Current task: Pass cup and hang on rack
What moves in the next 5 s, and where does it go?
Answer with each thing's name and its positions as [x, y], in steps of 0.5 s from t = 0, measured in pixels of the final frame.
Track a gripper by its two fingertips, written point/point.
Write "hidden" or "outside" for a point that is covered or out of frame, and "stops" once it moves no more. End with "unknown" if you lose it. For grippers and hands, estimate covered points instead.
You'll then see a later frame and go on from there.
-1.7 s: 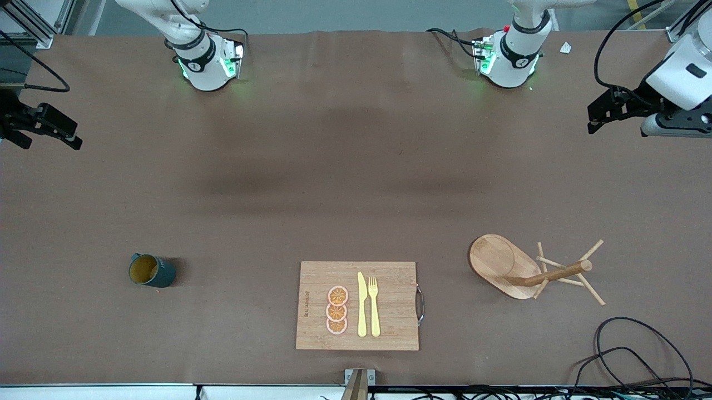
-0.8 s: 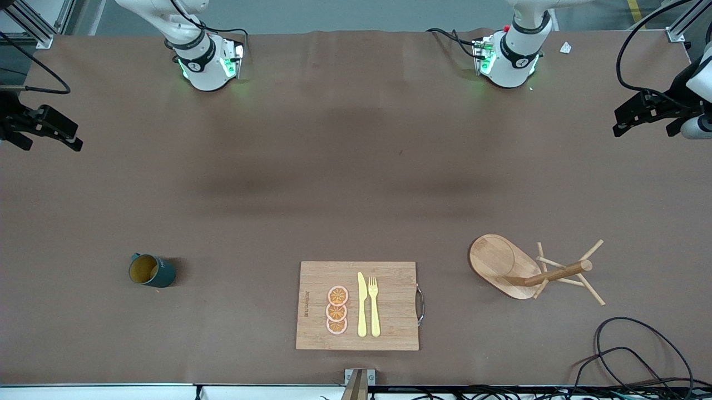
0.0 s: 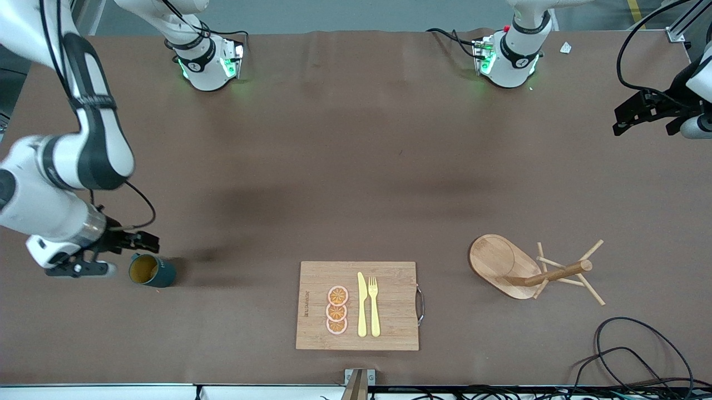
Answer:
dark teal mug: [151, 270] [151, 270] [152, 271] [152, 272] [198, 259] [291, 231] [355, 221] [372, 222] stops
robot's left gripper: [615, 133]/[663, 132] [619, 132]/[667, 131] [621, 133]/[670, 132] [618, 134]/[666, 133] [614, 137]/[662, 136] [613, 139]/[660, 138] [614, 139]/[661, 138] [614, 139]/[661, 138] [614, 139]/[661, 138] [576, 137]/[623, 133] [485, 145]/[526, 132]
robot's right gripper: [120, 250]/[155, 249] [138, 266]/[171, 265] [145, 267]/[163, 265] [153, 269]/[156, 269] [196, 254]/[198, 253] [303, 220]/[305, 219] [367, 214]/[369, 214] [377, 215]/[379, 214] [359, 216]/[381, 213] [310, 235]/[347, 233] [173, 263]/[215, 265]

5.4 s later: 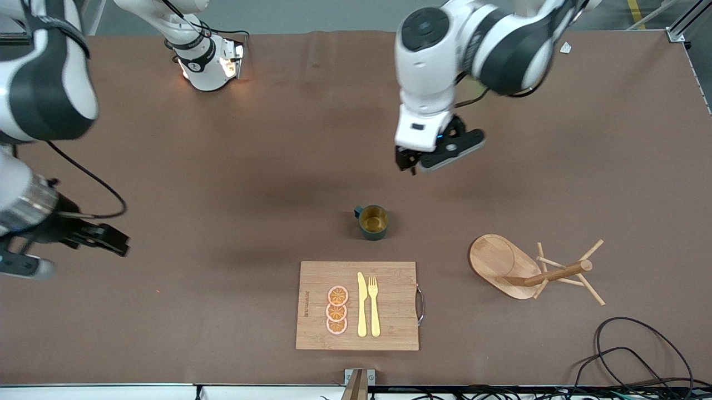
dark teal mug: [373, 222] [373, 222] [373, 222] [373, 222] [373, 222] [373, 223] [374, 228] [390, 236] [426, 242] [466, 245] [499, 248]
robot's left gripper: [413, 171]/[447, 154] [358, 204]/[386, 187] [337, 204]/[359, 186] [342, 211]/[360, 195] [348, 220]/[365, 205] [353, 219]/[363, 211] [352, 220]/[357, 216] [361, 228]/[366, 222] [418, 239]/[422, 232] [478, 241]/[481, 234] [502, 239]/[503, 232]
robot's right gripper: [79, 244]/[123, 251] [0, 197]/[49, 202] [22, 164]/[69, 168] [18, 160]/[66, 164] [13, 163]/[61, 167] stops

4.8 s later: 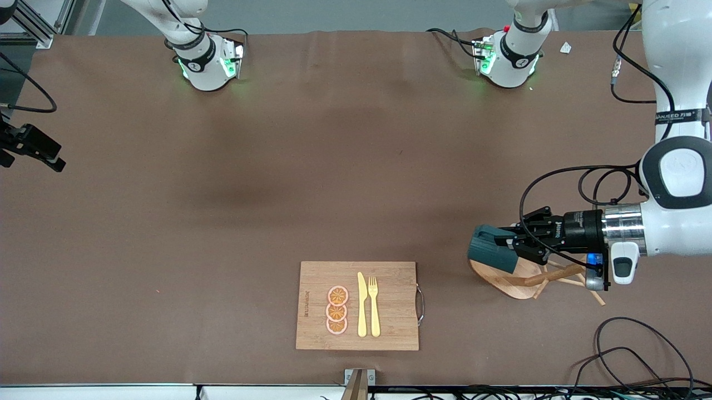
dark teal mug: [494, 248] [509, 250] [524, 252] [534, 254] [543, 254] [544, 254] [542, 254] [538, 265] stops
robot's left gripper: [495, 240]/[496, 233] [523, 245]/[523, 237] [537, 248]/[536, 241] [544, 251]/[543, 243] [555, 251]/[553, 243] [556, 251]/[554, 243] [553, 252]/[551, 244] [554, 253]/[552, 243] [569, 266]/[559, 233] [558, 246]/[556, 215] [552, 224]/[570, 205]

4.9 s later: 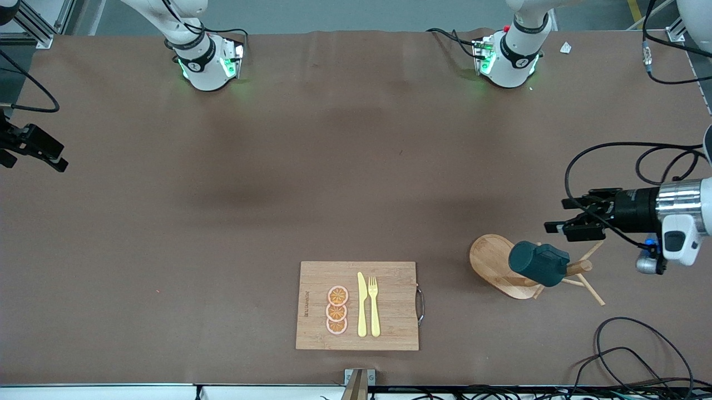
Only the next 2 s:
robot's left gripper: [545, 227]/[559, 205] [572, 209]/[602, 197] [611, 164]/[658, 157] [623, 127]/[673, 123] [603, 111]/[649, 108]

